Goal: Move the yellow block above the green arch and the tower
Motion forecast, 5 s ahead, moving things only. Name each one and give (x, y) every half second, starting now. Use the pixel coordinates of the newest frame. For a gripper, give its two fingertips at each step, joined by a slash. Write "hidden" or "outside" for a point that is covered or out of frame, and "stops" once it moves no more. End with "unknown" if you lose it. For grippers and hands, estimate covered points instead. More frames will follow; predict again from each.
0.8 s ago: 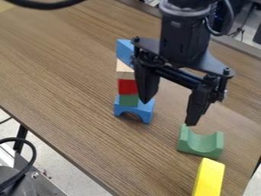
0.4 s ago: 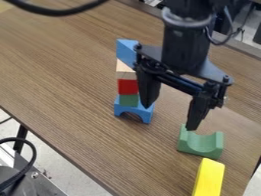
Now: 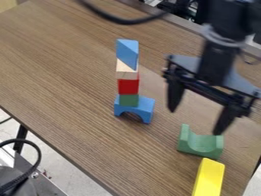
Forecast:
yellow rectangular block: (208, 182) (208, 182) (208, 182) (208, 182) (210, 183) (211, 173) (209, 151) (206, 128) (211, 98) (216, 74) (213, 82)
black robot gripper: (172, 112)/(217, 134) (206, 140)/(252, 160) (194, 170)/(241, 182) (193, 181)/(237, 192) (194, 186)/(230, 194) (196, 173)/(229, 184) (193, 149)/(227, 161) (189, 124)/(224, 139) (196, 95)/(228, 108) (204, 72)/(232, 83) (201, 79)/(228, 90)

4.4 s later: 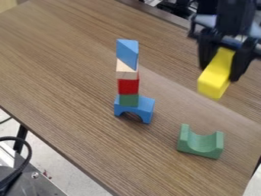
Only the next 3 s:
yellow rectangular block: (217, 72) (214, 80) (211, 88) (208, 95) (210, 101) (205, 104) (206, 105)
black robot gripper: (204, 70)/(233, 81) (202, 77)/(229, 89) (199, 84)/(224, 97) (197, 91)/(220, 104) (199, 96)/(222, 108) (193, 96)/(221, 108) (192, 90)/(224, 104)

